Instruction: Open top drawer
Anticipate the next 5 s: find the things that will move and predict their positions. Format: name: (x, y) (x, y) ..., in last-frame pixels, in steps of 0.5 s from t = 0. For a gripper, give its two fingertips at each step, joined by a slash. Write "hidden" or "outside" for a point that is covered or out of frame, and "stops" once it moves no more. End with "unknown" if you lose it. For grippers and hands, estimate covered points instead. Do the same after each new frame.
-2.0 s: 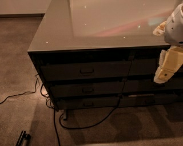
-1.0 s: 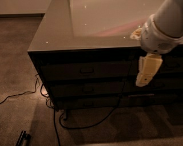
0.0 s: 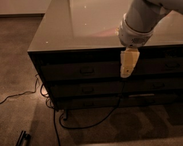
robot gripper: (124, 77)/(117, 32) (117, 77)/(113, 38) (110, 79)/(106, 46) (107, 80)/(104, 49) (106, 81)/(104, 50) (103, 85)/(102, 54) (100, 88)/(100, 58) (97, 87)/(98, 58) (96, 85)/(97, 58) (96, 84)/(96, 57) (96, 83)/(95, 56)

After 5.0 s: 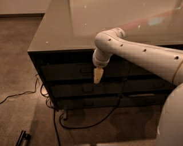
dark gray drawer: (86, 70) (86, 70) (86, 70) (86, 70) (86, 70) (86, 71) (86, 73) (86, 75) (86, 76) stops
green snack bag: hidden hidden hidden hidden hidden (83, 54) (84, 57) (84, 60) (84, 60) (84, 60) (84, 62)
robot gripper: (96, 83)/(95, 56) (99, 83)/(97, 57) (101, 82)/(100, 58) (102, 82)/(101, 58) (101, 82)/(100, 59) (101, 80)/(101, 61) (102, 77)/(102, 64) (103, 82)/(102, 65) (103, 87)/(102, 62) (105, 93)/(104, 67) (106, 94)/(105, 71)

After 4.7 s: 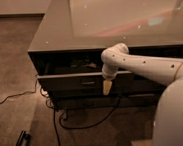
dark gray drawer: (86, 76) (86, 78) (87, 80) stops
green snack bag: (84, 60) (84, 63) (84, 66) stops
robot gripper: (106, 94)/(105, 69) (107, 93)/(106, 72) (107, 92)/(106, 76) (107, 93)/(106, 76) (107, 96)/(106, 75) (106, 100)/(106, 74) (106, 100)/(106, 72) (106, 99)/(105, 70) (107, 100)/(104, 70) (107, 101)/(102, 72) (105, 100)/(100, 76)

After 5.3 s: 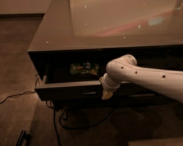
dark gray drawer: (87, 80) (87, 84) (87, 88) stops
green snack bag: (85, 67) (85, 72) (85, 76) (85, 75) (85, 74) (85, 76) stops
robot gripper: (104, 99)/(100, 79) (106, 99)/(104, 87) (108, 105)/(107, 92) (108, 105)/(107, 91) (109, 106)/(107, 90) (113, 122)/(111, 88) (114, 125)/(112, 87) (115, 121)/(113, 83) (114, 114)/(113, 81) (113, 103)/(113, 88) (112, 97)/(112, 90)

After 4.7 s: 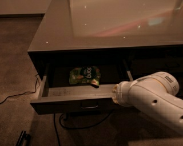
dark gray drawer: (87, 87) (87, 87) (87, 87) (87, 87) (87, 87) (87, 87) (87, 87) (87, 88) (88, 90) (88, 93) (88, 95)
green snack bag: (85, 76) (85, 76) (85, 76) (85, 76) (85, 76) (85, 76) (85, 76) (85, 76) (85, 79) (85, 82) (85, 85)
robot gripper: (113, 99)/(113, 90) (112, 95)/(112, 90) (110, 92)/(110, 88) (108, 90)/(108, 85) (106, 87)/(106, 83) (104, 86)/(104, 82) (103, 87)/(103, 84) (103, 91)/(103, 88) (104, 94)/(104, 90) (106, 96)/(106, 93) (108, 100)/(108, 96)

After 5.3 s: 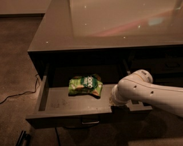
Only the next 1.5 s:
dark gray drawer: (88, 95) (88, 97) (88, 97) (89, 101)
green snack bag: (85, 85) (86, 87) (86, 87) (86, 91)
robot gripper: (111, 104)/(110, 99) (111, 105)/(111, 99) (111, 105)/(110, 99) (114, 114)/(112, 88)

